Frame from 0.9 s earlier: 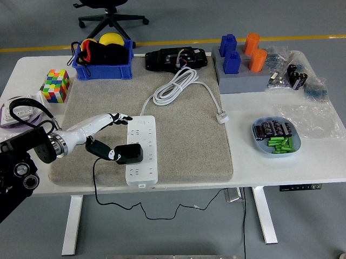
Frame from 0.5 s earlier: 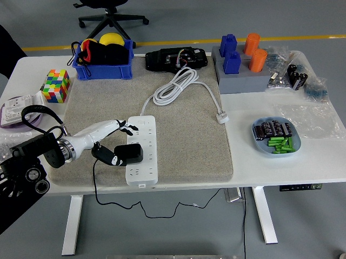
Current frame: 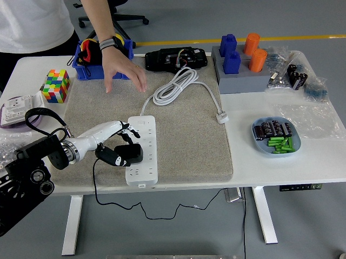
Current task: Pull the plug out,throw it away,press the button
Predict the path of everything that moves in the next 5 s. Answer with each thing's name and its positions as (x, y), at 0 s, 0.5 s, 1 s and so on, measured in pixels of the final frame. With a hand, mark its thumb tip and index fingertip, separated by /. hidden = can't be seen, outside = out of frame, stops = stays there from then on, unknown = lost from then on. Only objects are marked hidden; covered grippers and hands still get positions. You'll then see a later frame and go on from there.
black power adapter plug: (129, 154) (131, 153) (132, 144) (113, 129) (104, 131) (97, 132) (94, 132) (94, 132) hidden hidden hidden
white and black robot hand: (130, 165)/(140, 137) (134, 161)/(140, 140) (134, 151)/(138, 135) (116, 135)/(116, 120) (109, 136)/(110, 114) (111, 132)/(113, 105) (129, 124)/(133, 102) (139, 123)/(146, 120) (138, 123)/(145, 124) (137, 121)/(144, 122) (128, 111)/(135, 110)
human hand: (108, 92)/(141, 91) (120, 113)/(153, 119) (127, 122)/(158, 130) (132, 119)/(159, 127) (136, 117)/(159, 125) stops

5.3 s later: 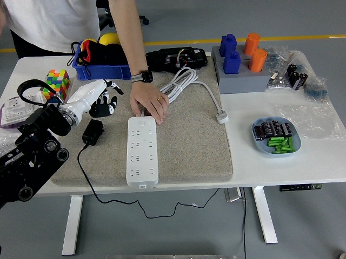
white and black robot hand: (115, 97)/(123, 94) (81, 110)/(76, 88) (61, 105)/(48, 87) (57, 104)/(44, 87) (58, 103)/(45, 86) (59, 104)/(46, 86) (58, 103)/(45, 86) (54, 101)/(43, 83) (55, 100)/(44, 83) (56, 98)/(44, 80) (56, 98)/(45, 80)
human hand: (137, 117)/(160, 124) (79, 42)/(98, 44) (12, 21)/(20, 24) outside outside outside outside outside outside outside outside

